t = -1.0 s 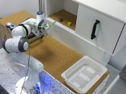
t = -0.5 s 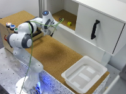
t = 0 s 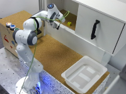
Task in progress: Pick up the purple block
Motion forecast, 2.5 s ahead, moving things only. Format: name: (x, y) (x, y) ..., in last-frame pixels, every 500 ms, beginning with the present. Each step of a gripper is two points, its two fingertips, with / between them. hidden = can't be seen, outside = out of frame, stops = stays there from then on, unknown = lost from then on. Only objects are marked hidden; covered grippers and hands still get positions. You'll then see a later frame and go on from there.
gripper: (62, 21)/(57, 18) (63, 19)/(58, 16) (63, 18)/(58, 16) (62, 18)/(57, 16) (62, 19)/(58, 16) (63, 19)/(60, 17)

